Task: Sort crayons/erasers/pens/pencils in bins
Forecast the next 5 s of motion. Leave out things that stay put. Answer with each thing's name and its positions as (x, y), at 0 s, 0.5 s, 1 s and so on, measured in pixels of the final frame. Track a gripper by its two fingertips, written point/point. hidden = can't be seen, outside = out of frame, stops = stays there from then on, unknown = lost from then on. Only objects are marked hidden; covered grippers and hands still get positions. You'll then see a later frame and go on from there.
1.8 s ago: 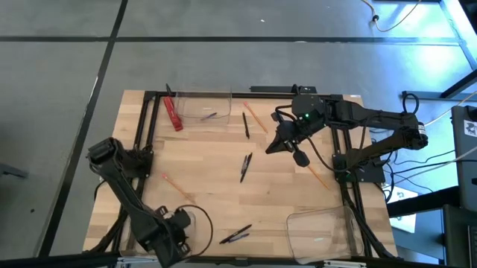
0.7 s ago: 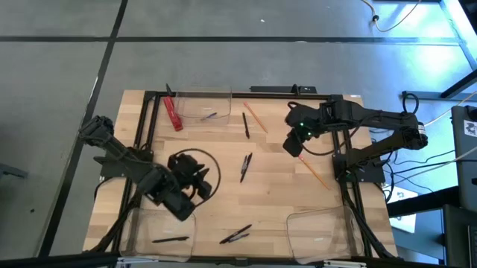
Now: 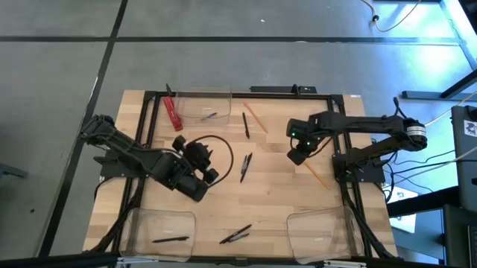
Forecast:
orange pencil: (315, 173) (315, 173) (315, 173) (313, 172) (313, 172) (312, 172) (312, 172) (310, 168) (307, 162) (304, 161) (307, 173)
robot's right gripper: (301, 153)/(302, 152) (297, 156)/(301, 152) (297, 154)/(302, 150) (299, 158)/(303, 154) (298, 157)/(303, 154) (299, 157)/(302, 155) (300, 156)/(301, 155) (297, 153)/(298, 152) (288, 148)/(289, 147) (287, 148)/(288, 147) (288, 168)/(289, 167)

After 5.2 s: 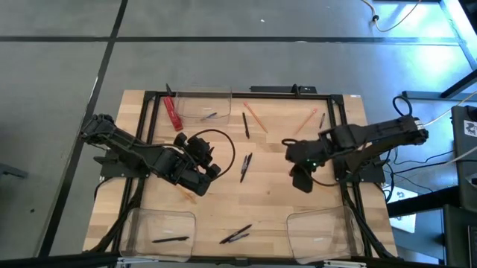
orange pencil: (309, 181) (325, 202) (322, 208) (320, 213) (317, 218) (317, 220) (315, 230) stops
robot's left gripper: (210, 144)/(213, 147) (213, 142)/(216, 146) (217, 143)/(219, 147) (225, 146)/(226, 151) (232, 145)/(233, 150) (235, 153)/(235, 158) (235, 156)/(235, 161) (225, 149)/(225, 154) (190, 152)/(192, 156) (181, 162)/(184, 165) (188, 160)/(191, 164)
robot's right gripper: (291, 176)/(291, 174) (299, 197)/(299, 195) (300, 217)/(299, 215) (300, 220)/(299, 218) (301, 218)/(301, 216) (300, 217)/(299, 213) (299, 221)/(298, 217) (288, 190)/(288, 186) (283, 167)/(283, 163) (279, 155)/(280, 151) (283, 133)/(286, 131)

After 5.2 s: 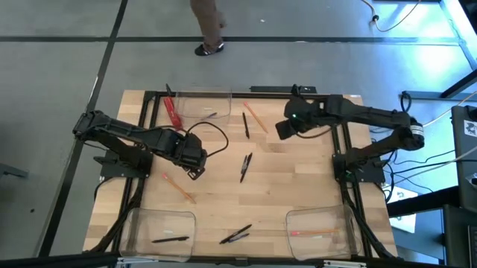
robot's left gripper: (188, 158)/(191, 162) (190, 159)/(193, 162) (190, 159)/(193, 162) (197, 163)/(200, 166) (183, 170)/(187, 172) (169, 179)/(170, 183) (174, 186)/(173, 191) (174, 187)/(173, 191) (177, 183)/(176, 188) (179, 187)/(177, 191) (179, 188)/(178, 190)
robot's right gripper: (287, 129)/(290, 127) (272, 134)/(273, 132) (258, 162)/(256, 158) (254, 163)/(252, 160) (255, 157)/(254, 153) stops

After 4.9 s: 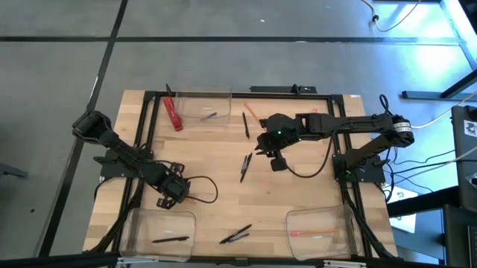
orange pencil: (180, 191) (182, 188) (185, 186) (200, 183) (223, 164) (232, 158) stops
robot's left gripper: (179, 187)/(178, 190) (179, 189)/(179, 189) (182, 189)/(182, 189) (199, 185)/(199, 185) (221, 166)/(221, 166) (233, 158)/(233, 158) (235, 156)/(235, 156) (236, 156)/(236, 156) (234, 157)/(234, 157) stops
robot's right gripper: (256, 154)/(255, 150) (257, 155)/(257, 151) (260, 154)/(260, 150) (268, 150)/(268, 146) (280, 156)/(279, 152) (280, 158)/(279, 154) (270, 159)/(270, 155) (264, 158)/(264, 156) (258, 155)/(258, 148) (254, 154)/(253, 146) (251, 157)/(250, 148)

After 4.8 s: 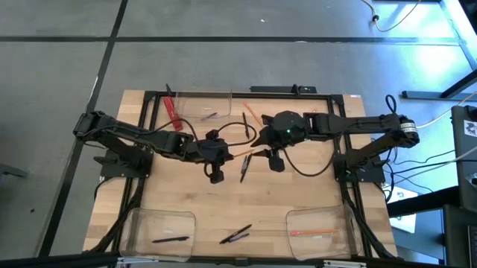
orange pencil: (234, 156) (234, 156) (234, 156) (234, 156) (234, 156) (234, 156) (235, 156) (255, 163) (282, 176) (308, 201) (307, 212)
robot's left gripper: (233, 158)/(233, 158) (232, 158)/(232, 158) (232, 158)/(232, 158) (232, 158)/(232, 158) (232, 158)/(232, 158) (232, 158)/(232, 158) (232, 153)/(233, 158) (231, 154)/(232, 160) (226, 150)/(227, 156) (232, 155)/(232, 162) (234, 150)/(234, 157)
robot's right gripper: (252, 156)/(251, 148) (250, 155)/(249, 147) (247, 156)/(246, 148) (247, 156)/(246, 148) (246, 153)/(246, 151) (246, 153)/(246, 151) (247, 153)/(246, 151) (264, 147)/(264, 146) (303, 168)/(303, 167) (327, 192)/(327, 190) (322, 210)/(322, 208)

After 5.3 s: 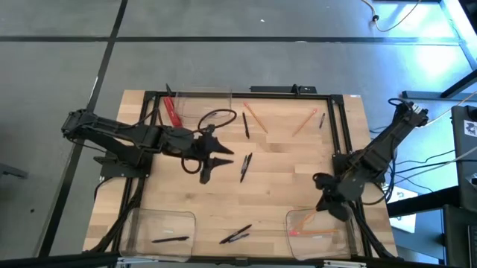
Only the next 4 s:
robot's left gripper: (234, 156)/(234, 163) (234, 166)/(232, 174) (234, 166)/(232, 173) (234, 166)/(232, 173) (233, 167)/(231, 174) (233, 167)/(231, 174) (228, 154)/(227, 161) (217, 161)/(217, 167) (226, 196)/(226, 202)
robot's right gripper: (317, 210)/(317, 209) (316, 211)/(316, 209) (316, 213)/(316, 211) (321, 217)/(321, 214) (327, 223)/(327, 218) (330, 224)/(330, 220) (312, 197)/(310, 191) (302, 172)/(302, 164) (297, 160)/(297, 153)

